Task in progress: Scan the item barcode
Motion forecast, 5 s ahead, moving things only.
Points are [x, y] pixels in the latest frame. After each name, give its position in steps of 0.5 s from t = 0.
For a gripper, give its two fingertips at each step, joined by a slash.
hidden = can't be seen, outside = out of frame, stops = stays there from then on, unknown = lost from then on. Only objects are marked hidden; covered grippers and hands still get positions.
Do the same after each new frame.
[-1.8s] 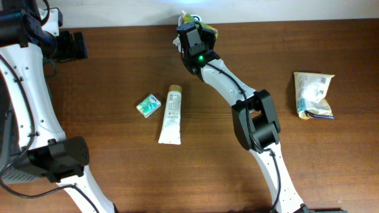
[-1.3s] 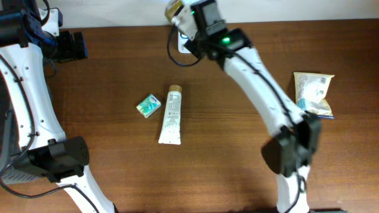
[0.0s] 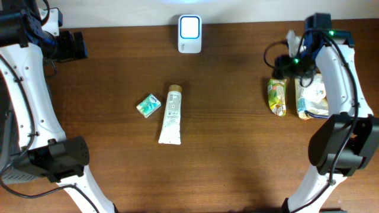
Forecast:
white tube with gold cap: [172, 115] [172, 115] [172, 115] [181, 95] [189, 74] [198, 54] [216, 33] [205, 16] [205, 24] [204, 30] [202, 35]
robot's right gripper: [271, 74]/[288, 73] [182, 103]/[194, 102] [170, 121]/[177, 122] [180, 124]/[180, 124] [185, 76]/[185, 76] [200, 68]/[200, 68] [214, 42]/[214, 42] [210, 19]/[210, 19] [208, 32]/[208, 32] [212, 35]/[212, 35] [207, 37]/[207, 37]

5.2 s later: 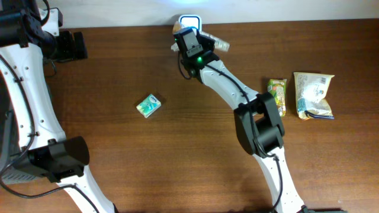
white tube with gold cap: [201, 37] [233, 60] [258, 110] [269, 122] stops
small teal tissue pack: [149, 105] [149, 105] [149, 105] [149, 105] [149, 105] [149, 105] [150, 101] [151, 101] [150, 102] [150, 106] [178, 59]
robot's right gripper: [208, 43]/[208, 42] [251, 77]/[251, 76] [254, 115]/[254, 115] [253, 103]/[271, 103] [171, 79]/[187, 75] [129, 98]/[143, 94] [144, 120]/[157, 115] [153, 89]/[164, 81] [154, 103]/[161, 98] [158, 106]/[158, 106] [189, 58]/[189, 58]

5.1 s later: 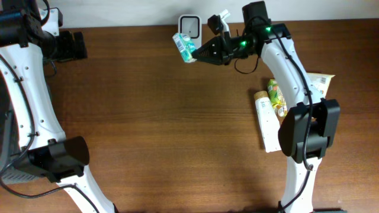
small teal tissue pack: [185, 47] [217, 22] [179, 46] hidden [193, 16] [189, 29] [204, 63] [256, 93] [285, 106] [291, 108] [291, 108]
robot's right gripper: [193, 56]/[193, 56] [222, 35]/[222, 35] [186, 48]/[187, 48] [198, 18]/[198, 18] [200, 22]/[200, 22] [197, 32]/[197, 32] [213, 84]/[213, 83] [283, 93]/[283, 93] [273, 73]/[302, 71] outside outside

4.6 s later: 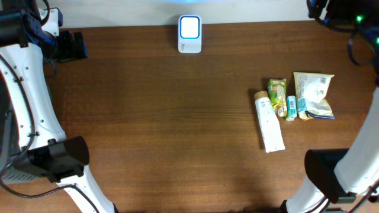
robot's left gripper: [53, 57]/[86, 49] [53, 57]/[86, 49] [53, 57]/[86, 49] [53, 57]/[86, 49] [53, 57]/[86, 49] [53, 57]/[86, 49] [53, 57]/[86, 49] [69, 112]/[104, 107] [78, 114]/[113, 114] [83, 135]/[117, 133] [83, 136]/[117, 134]
robot's right gripper: outside outside [300, 16]/[347, 10] [282, 100]/[321, 96] [268, 126]/[302, 121] [265, 130]/[297, 125] stops

